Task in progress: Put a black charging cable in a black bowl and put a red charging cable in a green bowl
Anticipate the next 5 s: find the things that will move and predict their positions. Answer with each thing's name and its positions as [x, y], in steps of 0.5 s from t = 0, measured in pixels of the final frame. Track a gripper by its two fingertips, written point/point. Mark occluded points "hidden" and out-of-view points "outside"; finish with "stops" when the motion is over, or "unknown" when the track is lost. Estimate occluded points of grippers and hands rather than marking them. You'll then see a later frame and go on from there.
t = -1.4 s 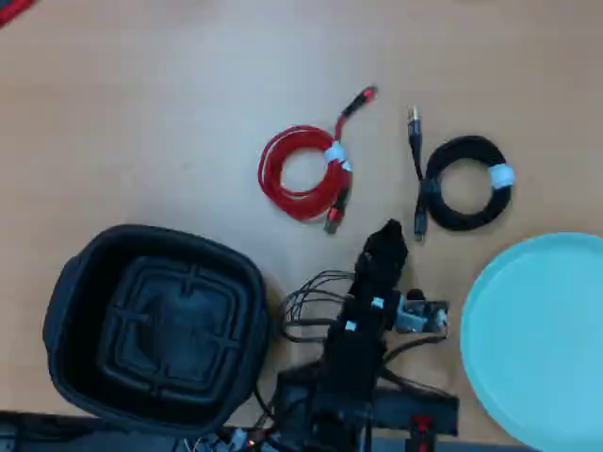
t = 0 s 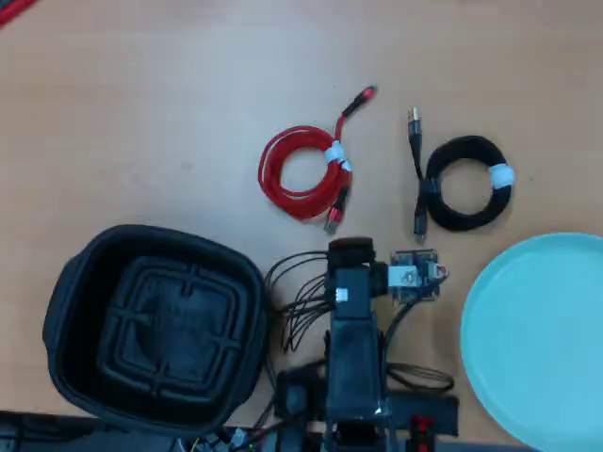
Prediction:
black robot gripper: [351, 252]/[351, 259] [371, 226]/[370, 233] [391, 200]/[389, 208] [413, 177]/[410, 186] [446, 168]/[441, 178] [455, 172]/[450, 180] [461, 168]/[448, 189] [467, 169]/[442, 203] [466, 181]/[438, 215] [448, 179]/[426, 214] [438, 173]/[419, 208]

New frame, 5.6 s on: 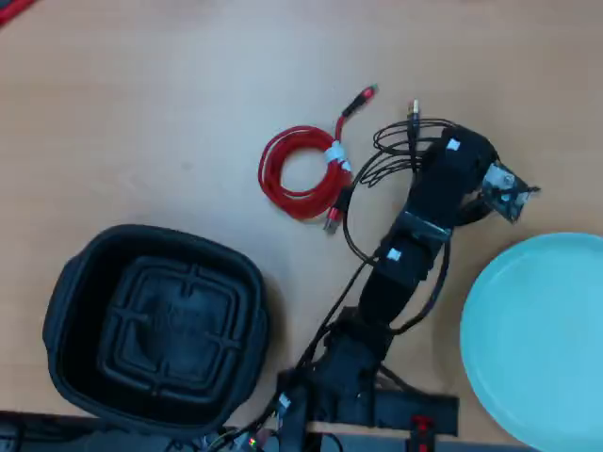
black coiled charging cable: [456, 176] [456, 174] [436, 169] [419, 159] [413, 129] [266, 161] [165, 221] [134, 290] [159, 338] [168, 333] [181, 322]
black robot gripper: [437, 169]/[419, 203] [435, 174]/[421, 200] [422, 186]/[416, 198] [405, 180]/[401, 192] [392, 158]/[390, 169] [268, 190]/[272, 199] [185, 252]/[194, 258] [164, 311]/[175, 314] [183, 353]/[194, 353] [178, 348]/[205, 349] [166, 330]/[199, 334]

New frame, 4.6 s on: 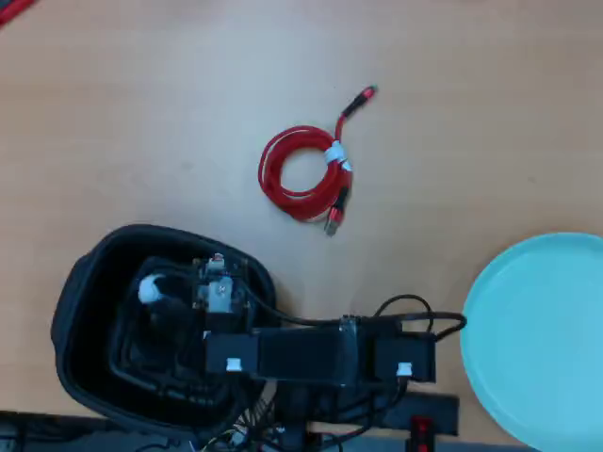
black coiled charging cable: [170, 331] [184, 320] [192, 313] stops
red coiled charging cable: [310, 169] [310, 169] [310, 169] [310, 169] [310, 169] [310, 169] [310, 169] [314, 165] [332, 141] [383, 128] [457, 147]
black robot gripper: [177, 347]/[207, 348] [163, 325]/[197, 330] [174, 277]/[206, 290] [223, 189]/[245, 217] [253, 149]/[270, 187] [270, 162]/[285, 198] [284, 179]/[295, 208] [291, 186]/[295, 198] [305, 166]/[308, 177] [356, 163]/[357, 174] [430, 177]/[426, 187]

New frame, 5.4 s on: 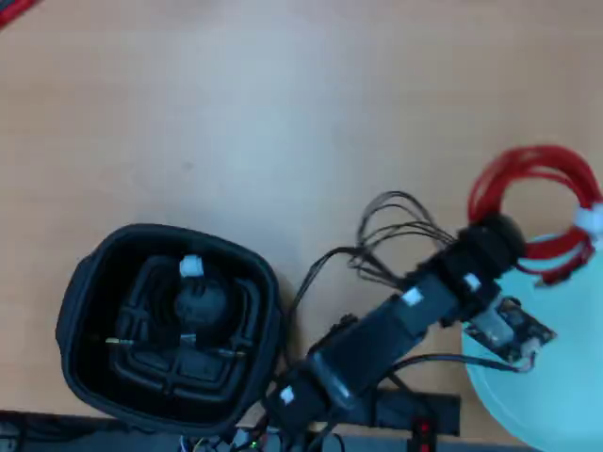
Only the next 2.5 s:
red coiled charging cable: [542, 211] [573, 286] [575, 324] [572, 330] [579, 330] [579, 330]
black robot gripper: [509, 226]/[500, 233] [542, 293]/[533, 296] [545, 325]/[531, 327] [559, 325]/[531, 329] [575, 289]/[548, 297] [562, 242]/[543, 254]

